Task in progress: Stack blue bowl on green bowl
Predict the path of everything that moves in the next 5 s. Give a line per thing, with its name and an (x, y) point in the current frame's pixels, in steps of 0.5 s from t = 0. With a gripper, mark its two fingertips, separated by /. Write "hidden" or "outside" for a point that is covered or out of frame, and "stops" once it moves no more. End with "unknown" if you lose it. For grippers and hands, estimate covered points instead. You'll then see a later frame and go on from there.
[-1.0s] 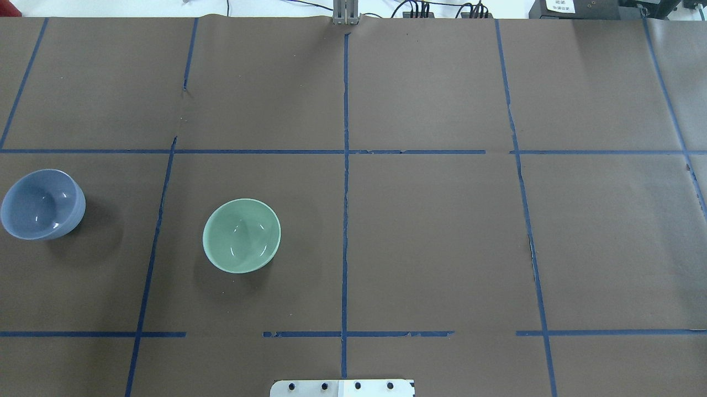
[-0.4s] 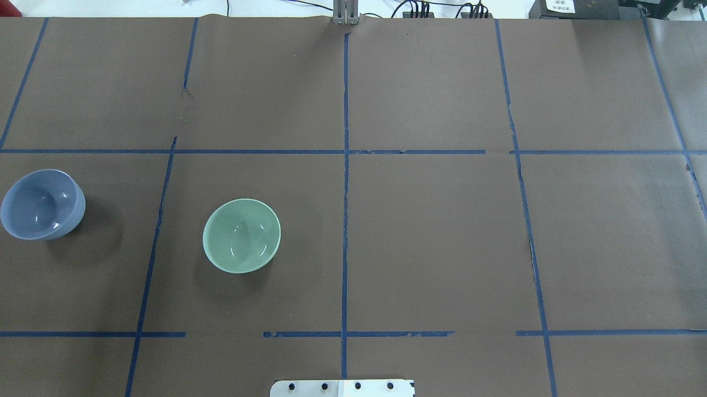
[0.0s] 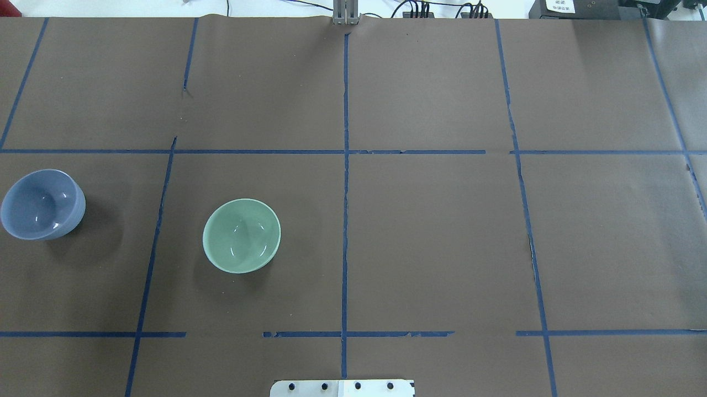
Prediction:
blue bowl: (43, 205) (43, 205) (43, 205) (43, 205) (43, 205) (57, 190) (133, 200) (200, 214) (230, 219) (239, 226) (238, 234)
black robot gripper: outside outside (20, 200)/(2, 200) (18, 204)/(1, 205) (12, 204)/(1, 205) (22, 192)/(12, 194) (98, 208)/(90, 210) (167, 226)/(159, 227) (199, 230)/(191, 232) (209, 237)/(202, 240) (208, 243)/(202, 246)

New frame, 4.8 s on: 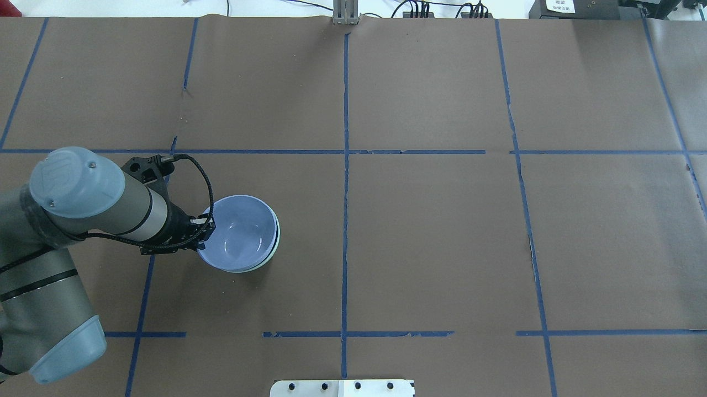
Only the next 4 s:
black robot gripper: (207, 243)/(200, 245) (210, 245)/(204, 247) (215, 242)/(199, 250) (207, 219)/(191, 223) outside outside outside outside outside

